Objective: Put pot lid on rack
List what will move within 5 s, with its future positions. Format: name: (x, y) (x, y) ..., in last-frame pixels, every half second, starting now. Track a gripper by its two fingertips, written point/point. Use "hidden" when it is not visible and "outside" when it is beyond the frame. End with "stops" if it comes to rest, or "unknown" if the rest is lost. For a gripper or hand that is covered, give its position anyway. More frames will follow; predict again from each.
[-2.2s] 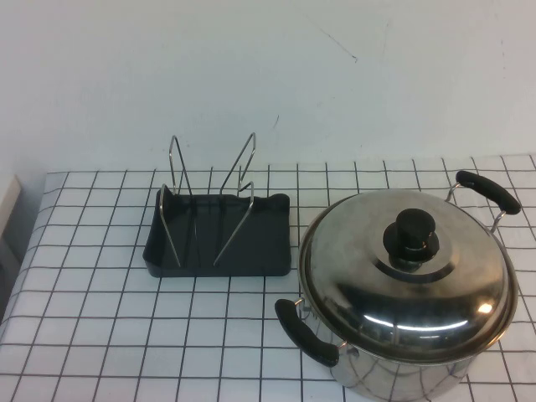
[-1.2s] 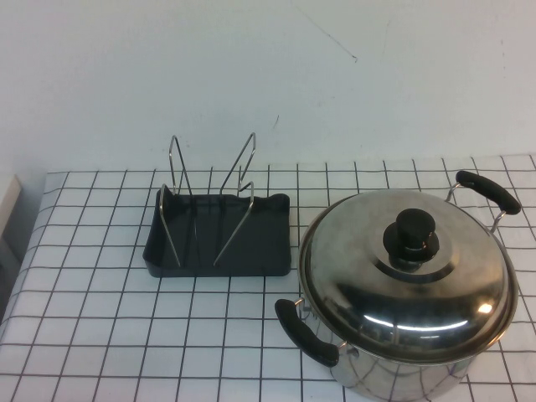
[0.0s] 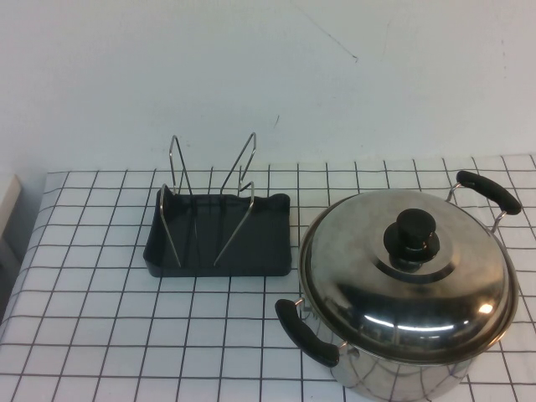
steel pot lid with black knob: (408, 273) (408, 273) (408, 273) (408, 273) (408, 273) (408, 273) (400, 246) (328, 221) (227, 285) (159, 337) (96, 303)
robot's left gripper: outside outside outside outside outside outside outside (37, 314)/(30, 312) (101, 349)/(72, 332) (88, 341)/(79, 337) (48, 305)/(41, 302)
robot's right gripper: outside outside (487, 172)/(487, 172) (393, 220)/(404, 201) (369, 232)/(403, 186) (364, 232)/(379, 210) (363, 200)/(377, 178) (331, 160)/(345, 122) (190, 268)/(197, 203) (138, 335)/(144, 270) (141, 329)/(157, 192)

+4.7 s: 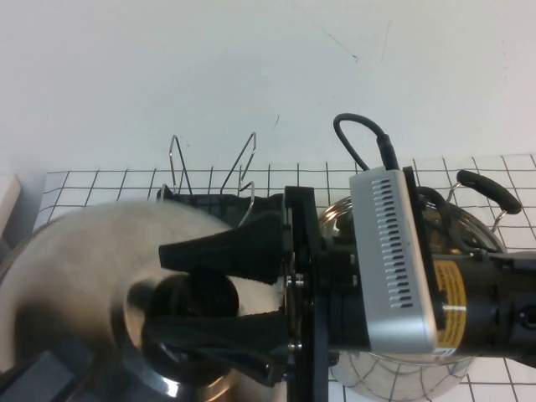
steel pot lid with black knob: (141, 348) (67, 273) (128, 174) (175, 135) (193, 167) (201, 172) (209, 178) stops
robot's left gripper: (86, 339)/(78, 336) outside (119, 61)/(124, 57) (193, 94)/(198, 90) (216, 132)/(221, 128) (236, 148)/(242, 146) (225, 157)/(263, 139) (163, 97)/(183, 85) outside outside (54, 145)/(54, 145)
robot's right gripper: (138, 333)/(144, 264) (191, 257)/(209, 141) (428, 212)/(428, 210) (532, 280)/(532, 279) (529, 278)/(529, 277) (534, 270)/(534, 270) (530, 280)/(530, 280) outside outside outside outside

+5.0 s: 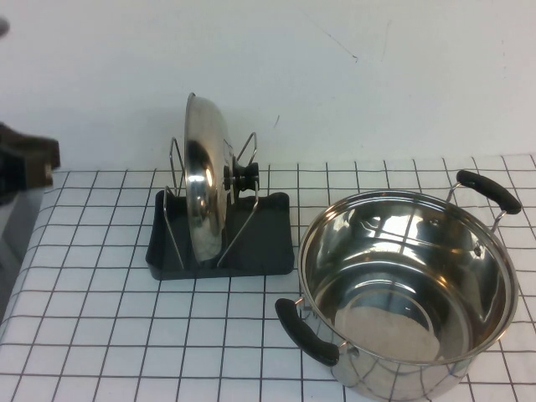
robot's left gripper: (54, 145)/(54, 145) (93, 264)/(93, 264) (120, 299)/(120, 299) outside outside outside outside outside stops

